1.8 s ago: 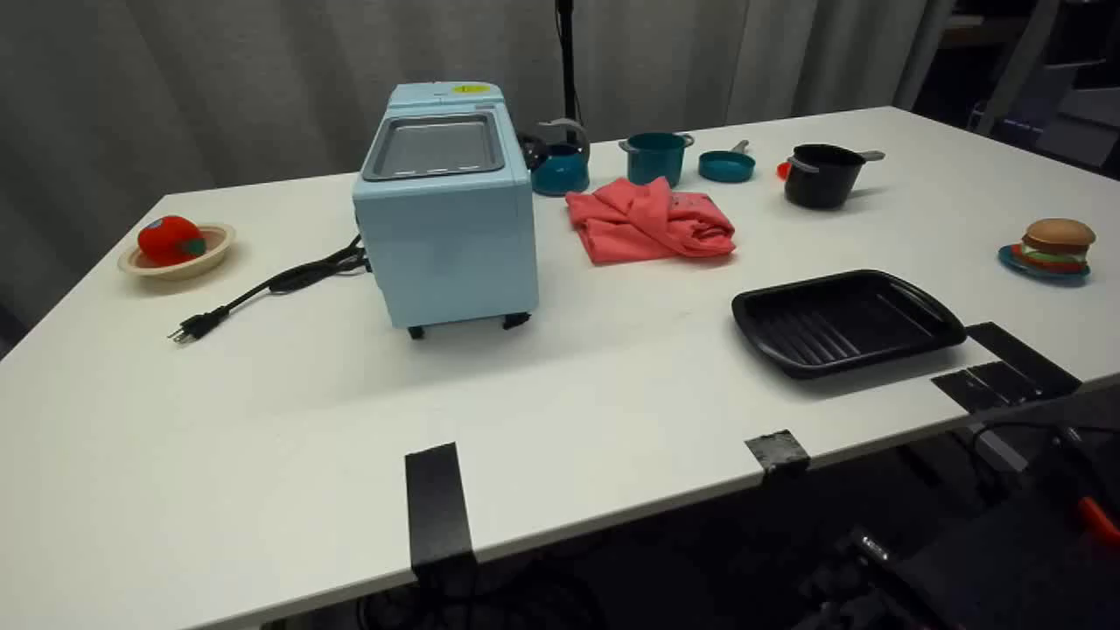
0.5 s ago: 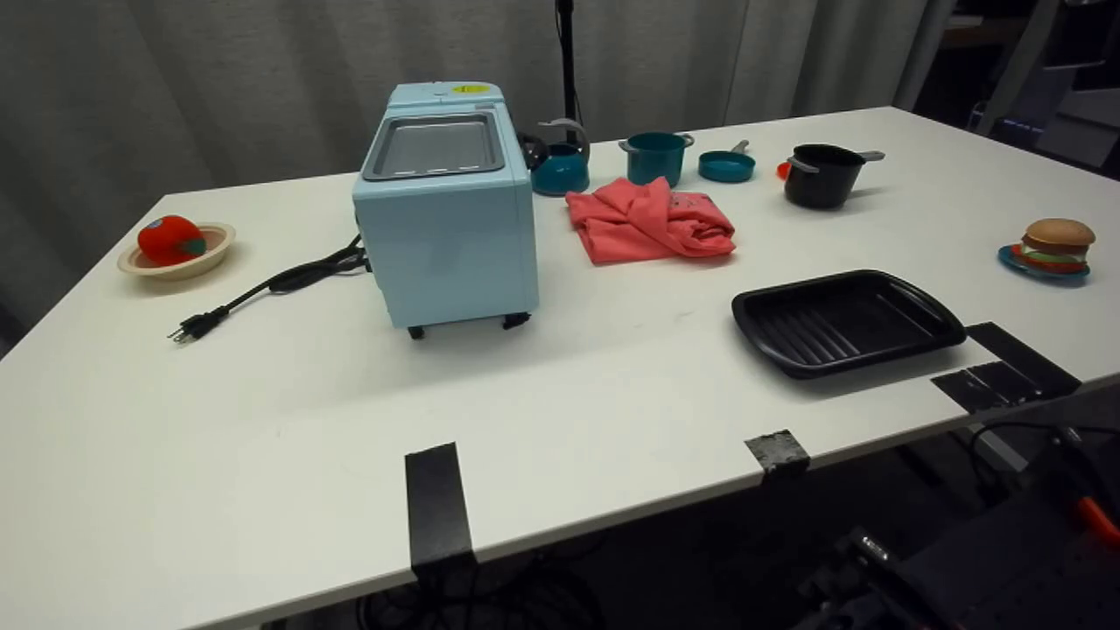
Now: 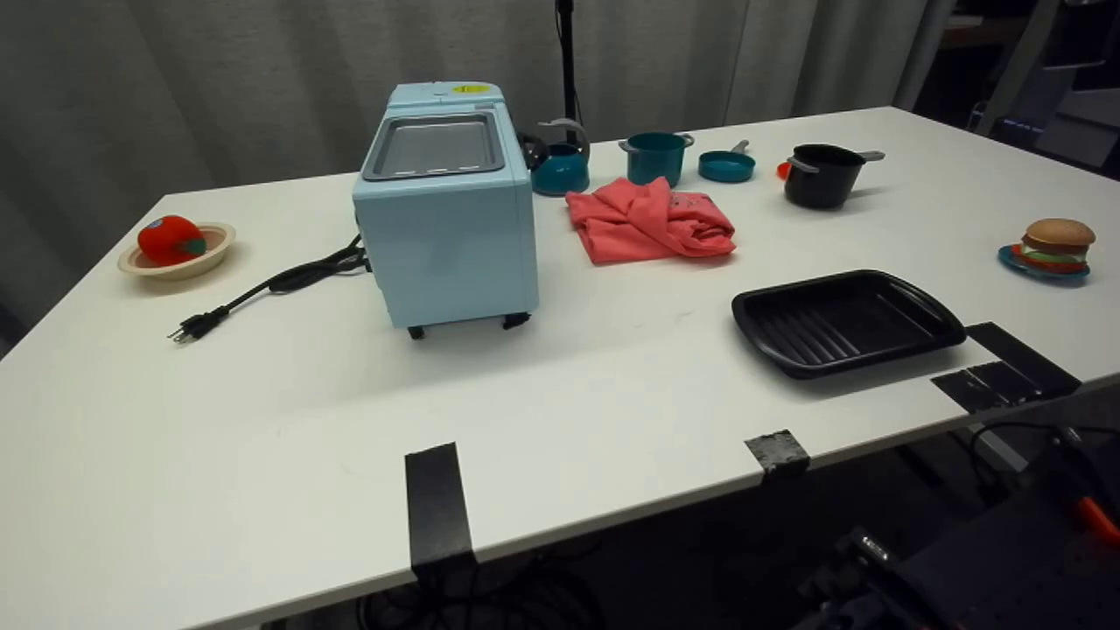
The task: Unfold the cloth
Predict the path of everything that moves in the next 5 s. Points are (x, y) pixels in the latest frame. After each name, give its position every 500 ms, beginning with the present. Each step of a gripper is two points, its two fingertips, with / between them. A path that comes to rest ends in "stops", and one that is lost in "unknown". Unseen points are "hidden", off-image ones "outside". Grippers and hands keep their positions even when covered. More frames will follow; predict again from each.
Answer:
gripper: (1107, 86)/(1085, 65) (1107, 86)/(1085, 65) (1107, 86)/(1085, 65) (1107, 86)/(1085, 65) (1075, 74)/(1045, 55) (983, 0)/outside outside outside outside (763, 29)/(713, 33) (709, 91)/(659, 93)

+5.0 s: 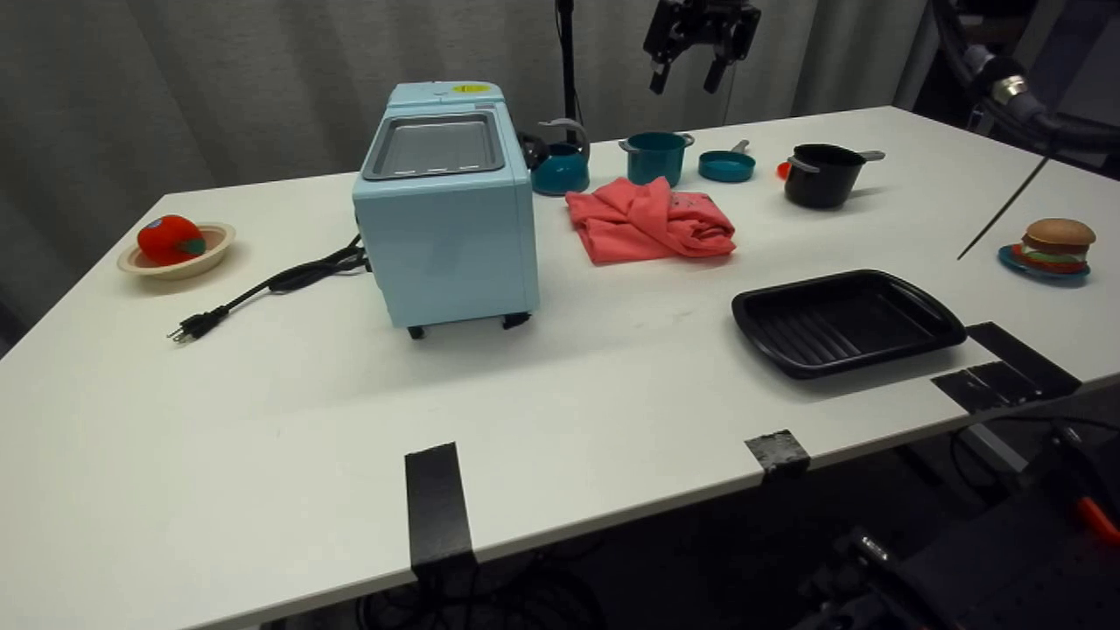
red cloth: (649, 222) (649, 222) (649, 222) (649, 222) (649, 222) (649, 222) (649, 224) (648, 226) (646, 222) (643, 203) (663, 175)
gripper: (709, 91)/(659, 93) (693, 122)/(645, 122) (695, 155)/(647, 158) (704, 158)/(657, 164) (709, 154)/(661, 159) (698, 158)/(652, 163) (668, 193)/(624, 200) (663, 220)/(630, 226) (646, 204)/(637, 206) (634, 154)/(631, 154) (681, 90)/(678, 90)

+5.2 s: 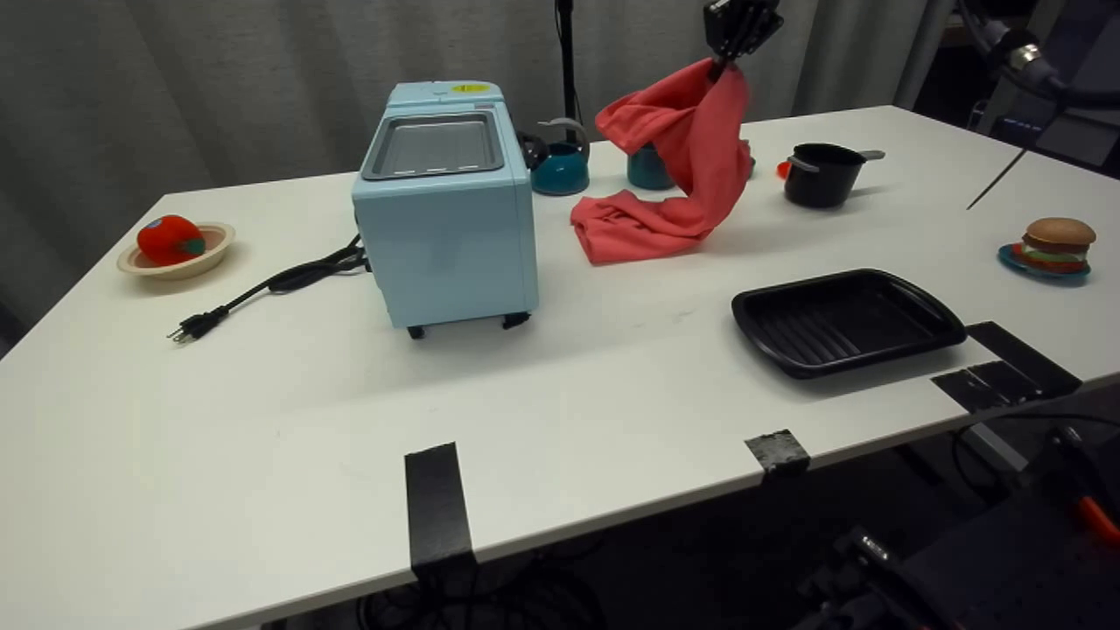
red cloth: (675, 164) (708, 210) stops
gripper: (719, 82)/(715, 82) (812, 113)/(799, 114) (833, 113)/(794, 118) (789, 104)/(744, 109) (736, 133)/(695, 135) (693, 190)/(656, 197) (658, 216)/(625, 226) (639, 228)/(606, 241) (637, 230)/(604, 244) (627, 235)/(610, 242) (620, 240)/(617, 241)

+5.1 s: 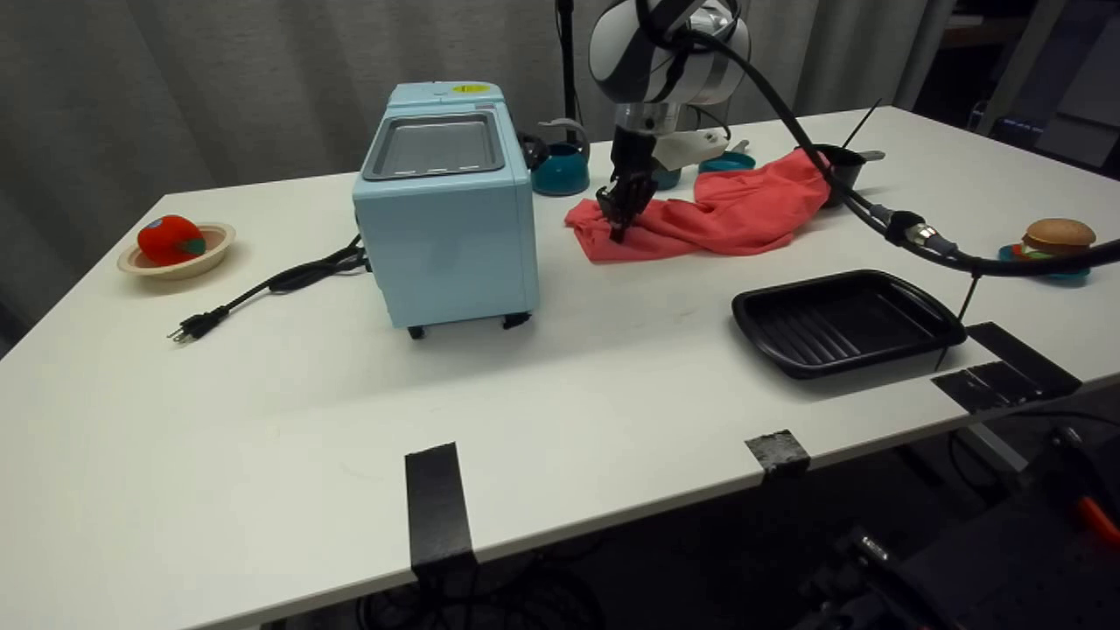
red cloth: (711, 212) (695, 219) (669, 224) (685, 207) (701, 189) (713, 188) (722, 197) stops
gripper: (620, 240)/(617, 241) (601, 247)/(599, 248) (596, 209)/(594, 210) (631, 134)/(629, 134) (690, 93)/(687, 93) (761, 99)/(758, 99) (804, 126)/(794, 126) (819, 123)/(781, 121) (814, 85)/(766, 82) (818, 38)/(772, 36) (816, 23)/(772, 22)

